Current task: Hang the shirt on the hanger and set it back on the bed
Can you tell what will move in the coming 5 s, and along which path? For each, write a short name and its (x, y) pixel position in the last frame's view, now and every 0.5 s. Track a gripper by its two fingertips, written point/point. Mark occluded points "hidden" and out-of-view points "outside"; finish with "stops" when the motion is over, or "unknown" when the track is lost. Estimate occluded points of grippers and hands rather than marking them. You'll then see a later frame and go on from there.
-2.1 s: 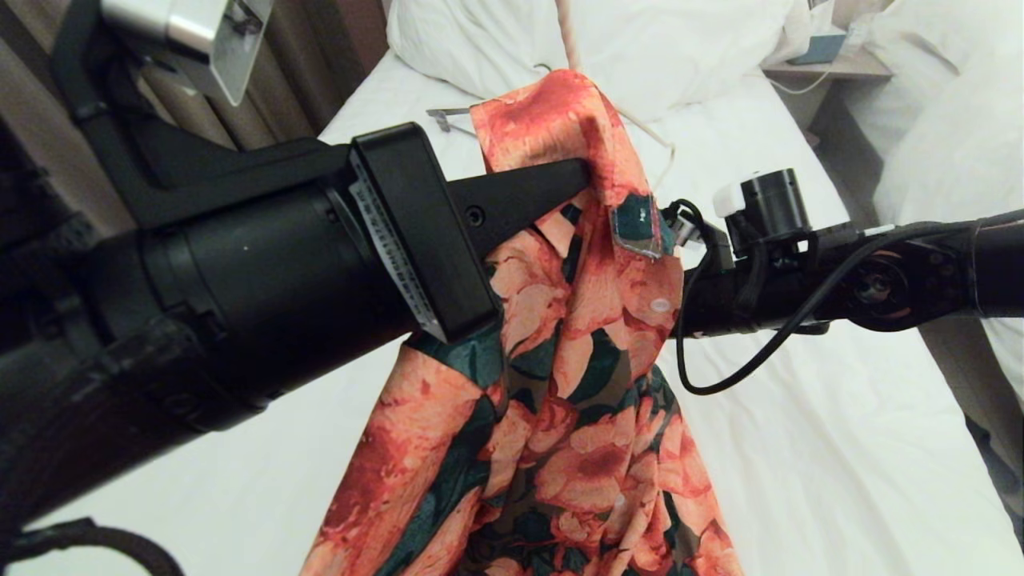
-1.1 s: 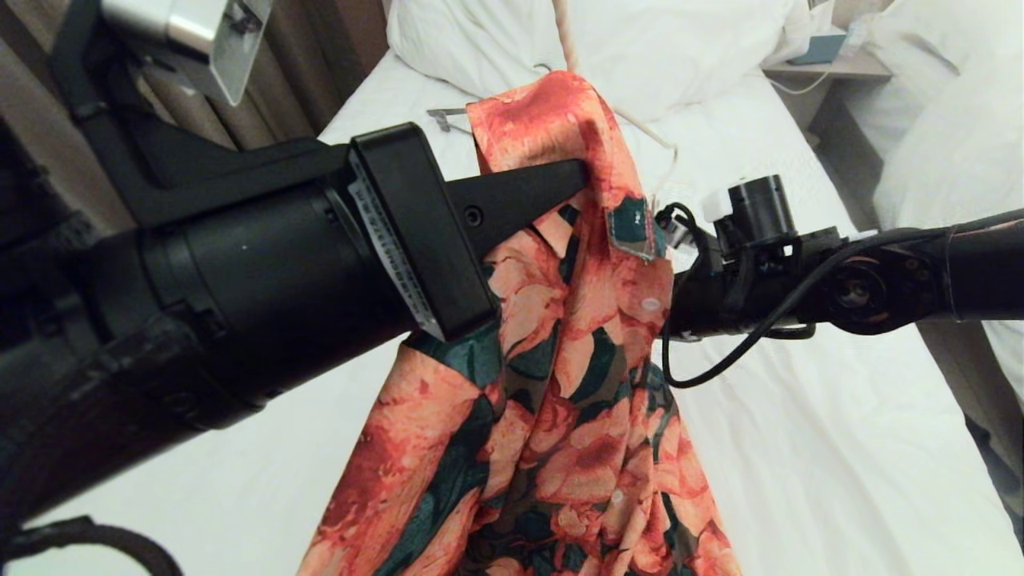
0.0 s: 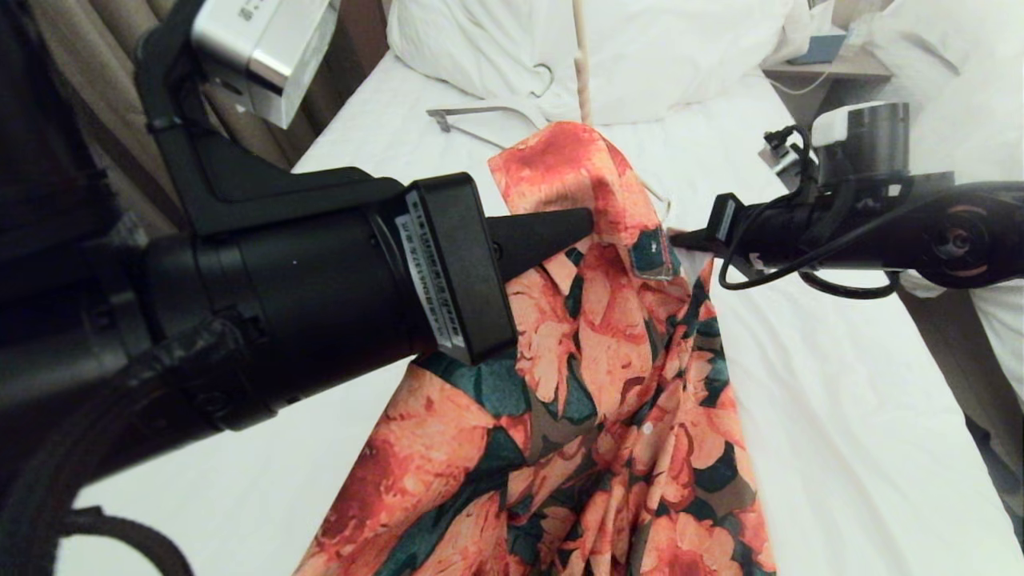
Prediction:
orange floral shirt: (552, 416) (576, 419) (600, 422) (626, 411) (652, 374) (668, 343) (688, 336) (625, 344) (640, 344) (646, 350) (652, 356)
cream wire hanger: (595, 173) (613, 180) (631, 187) (652, 186) (678, 170) (701, 157) (720, 144) hidden (688, 400) (694, 412) (700, 421)
robot's left gripper: (581, 230)/(587, 230) (617, 281)/(624, 282) (628, 295)/(635, 296) (643, 248)/(651, 248) (702, 236)/(711, 235) (716, 213)/(726, 213) (703, 169)/(714, 169) (696, 136)/(699, 135) (697, 143)/(700, 142) (699, 149)/(703, 149) (703, 151)/(706, 151)
robot's right gripper: (674, 244)/(675, 245) (677, 225)/(678, 226) (673, 188)/(674, 189) (647, 132)/(649, 133) (641, 77)/(642, 79) (638, 76)/(639, 78) (662, 139)/(663, 141) (650, 132)/(672, 165) (651, 87)/(695, 166) (693, 94)/(752, 178) (753, 170)/(791, 209)

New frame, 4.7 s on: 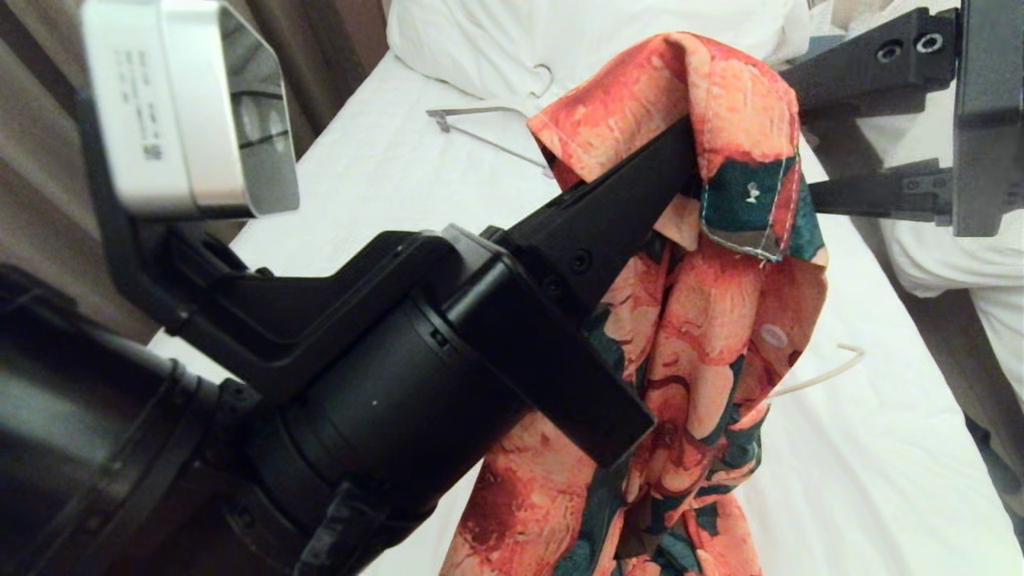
orange floral shirt: (648, 352) (655, 359) (656, 360) (646, 360) (632, 357) (619, 353) (612, 351) (606, 349) stops
robot's left gripper: (699, 148)/(703, 147) (703, 156)/(707, 155) (703, 156)/(706, 156) (694, 153)/(697, 153) (678, 140)/(681, 140) (667, 128)/(670, 127) (653, 114)/(656, 113) (652, 114)/(655, 114) (649, 110)/(652, 110) stops
robot's right gripper: (714, 122)/(779, 199) (783, 222)/(786, 225) (824, 271)/(869, 311) (824, 333)/(907, 392) (773, 362)/(851, 422) (774, 314)/(838, 378) (836, 394)/(929, 413) (839, 448)/(925, 416) (762, 407)/(853, 374) (735, 382)/(826, 356) (723, 370)/(786, 355)

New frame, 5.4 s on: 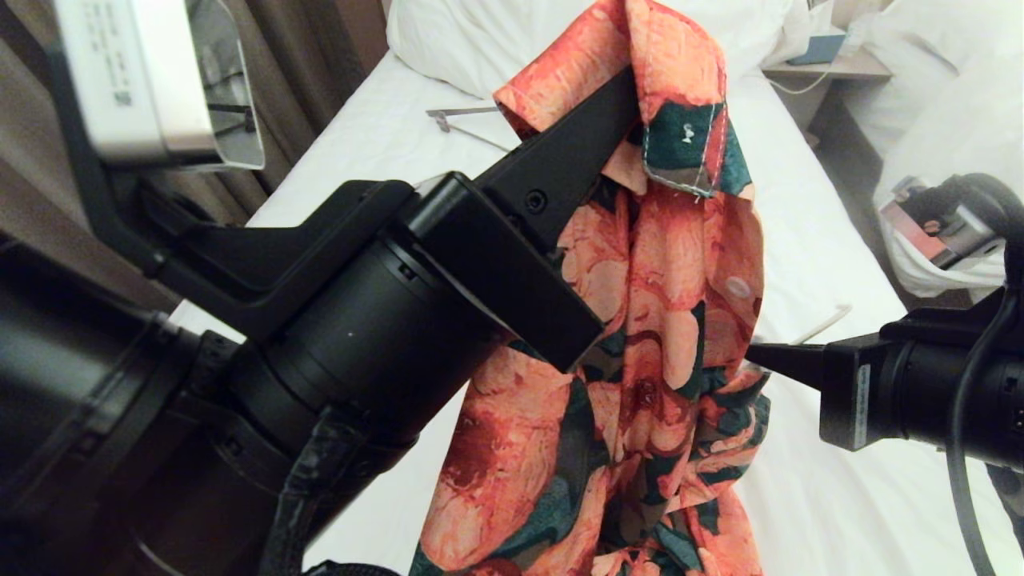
orange floral shirt: (598, 339) (601, 344) (628, 364) (651, 404) (652, 440) (643, 441) (639, 446) (638, 450) (644, 458) (653, 463) (673, 455)
cream wire hanger: (688, 394) (705, 359) (729, 313) (747, 285) (750, 282) (746, 283) (747, 277) (756, 268) (763, 261) (772, 252) (794, 226)
robot's left gripper: (642, 97)/(645, 96) (648, 116)/(651, 115) (693, 181)/(697, 181) (720, 289)/(723, 290) (693, 370)/(696, 373) (673, 339)/(676, 340) (649, 331)/(706, 375) (611, 339)/(728, 470) (539, 269)/(663, 398) (431, 178)/(488, 210) (400, 168)/(401, 168)
robot's right gripper: (749, 354)/(751, 353) (758, 300)/(760, 300) (771, 246)/(774, 246) (795, 200)/(797, 200) (814, 165)/(817, 165) (816, 177)/(819, 177) (823, 161)/(825, 161) (829, 146)/(831, 146) (837, 131)/(839, 132) (833, 136)/(836, 136) (869, 86)/(872, 86)

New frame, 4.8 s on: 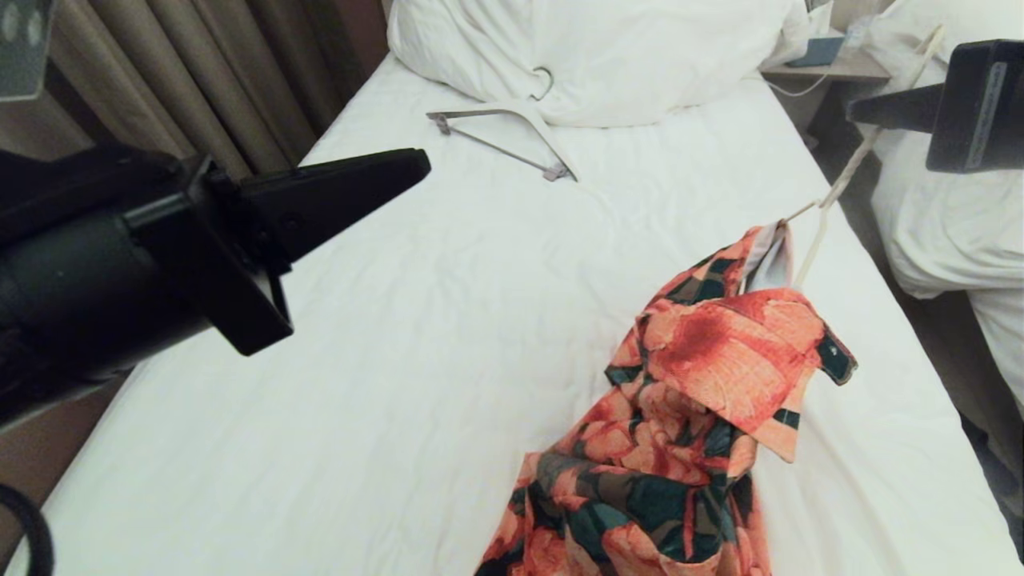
orange floral shirt: (667, 461) (681, 446) (696, 408) (680, 374) (665, 341) (669, 310) (673, 288) (693, 285) (700, 269) (696, 274) (690, 283)
cream wire hanger: (784, 240) (808, 206) (800, 176) (785, 148) (770, 119) (773, 92) (773, 71) (796, 76) (796, 88) (780, 101) (763, 113)
robot's left gripper: (418, 167)/(432, 174) (372, 170)/(373, 171) (361, 158)/(362, 158) (375, 171)/(376, 171) (388, 178)/(389, 178) (394, 182)/(395, 182) (352, 148)/(353, 148) (352, 149)/(353, 149) (430, 210)/(432, 210) (537, 251)/(570, 260) (569, 258)/(651, 283)
robot's right gripper: (852, 113)/(855, 113) (877, 79)/(880, 79) (885, 42)/(888, 42) outside outside outside outside outside outside outside outside

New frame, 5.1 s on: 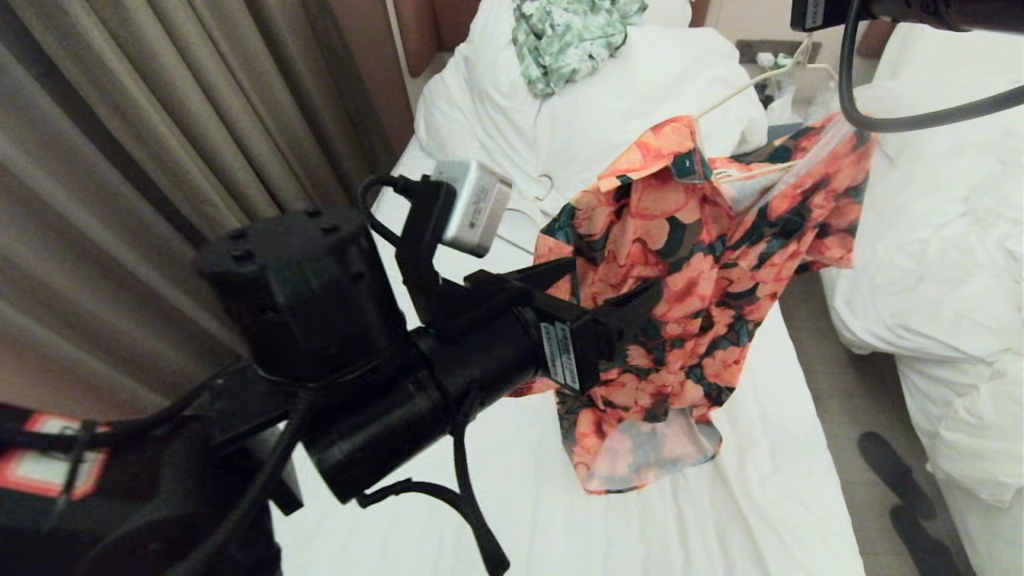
robot's left gripper: (573, 265)/(658, 291) (543, 265)/(625, 295) (501, 257)/(590, 300) (505, 256)/(589, 291) (524, 283)/(604, 321) (521, 287)/(599, 325) (504, 281)/(576, 317) (520, 282)/(558, 301) (547, 292)/(548, 292) (522, 287)/(523, 288) (501, 293)/(502, 293)

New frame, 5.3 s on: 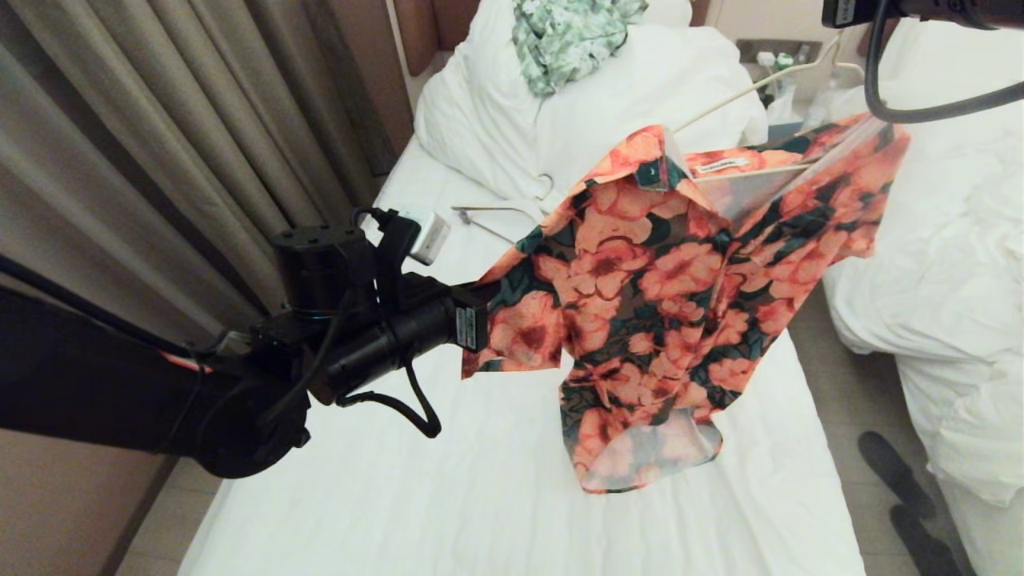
orange floral shirt: (680, 288) (688, 291) (694, 295) (685, 298) (687, 290) (706, 265) (707, 260) (705, 261) (700, 264) (691, 271) (685, 277)
cream wire hanger: (781, 115) (777, 122) (773, 129) (763, 132) (768, 117) (770, 96) (770, 91) (770, 92) (763, 98) (739, 114) (720, 126)
robot's left gripper: (497, 288)/(498, 288) (481, 275)/(505, 285) (411, 232)/(462, 250) (346, 216)/(350, 216) (297, 207)/(298, 207) (296, 209)/(297, 210) (298, 210)/(299, 210) (298, 208)/(299, 208) (357, 186)/(358, 186) (549, 197)/(550, 196) (629, 280)/(631, 279)
robot's right gripper: outside outside outside outside outside outside outside outside outside outside (717, 14)/(720, 14)

